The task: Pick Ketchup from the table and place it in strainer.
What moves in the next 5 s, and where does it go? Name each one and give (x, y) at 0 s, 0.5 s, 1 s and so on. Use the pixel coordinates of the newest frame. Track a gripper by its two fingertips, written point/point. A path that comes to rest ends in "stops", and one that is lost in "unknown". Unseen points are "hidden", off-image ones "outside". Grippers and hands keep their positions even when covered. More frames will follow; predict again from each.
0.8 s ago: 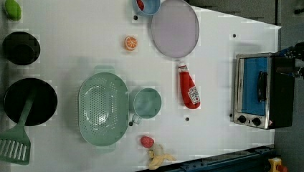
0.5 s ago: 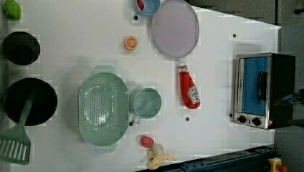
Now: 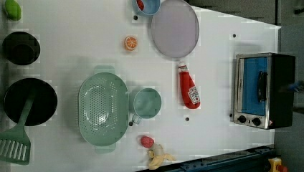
red ketchup bottle: (189, 88) (189, 88) (189, 88) (190, 88) (196, 86) (203, 85) (207, 84) (186, 85) (161, 90) (119, 107) (113, 103)
robot gripper: (280, 89)/(287, 90) (248, 88)/(255, 88) (217, 86)/(224, 87) (190, 85)/(197, 85) (193, 88)/(202, 88) (196, 91)/(207, 90) (197, 94)/(211, 93) (173, 97)/(189, 100) (145, 103)/(162, 109) (104, 120)/(119, 124) (99, 116)/(113, 119)

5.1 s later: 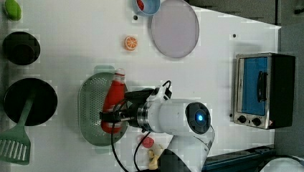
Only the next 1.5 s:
red ketchup bottle: (113, 103) (105, 108) (103, 109) (103, 109)
robot gripper: (100, 115)/(113, 118) (122, 108)/(136, 113) (183, 83)/(202, 95) (250, 64)/(262, 85)

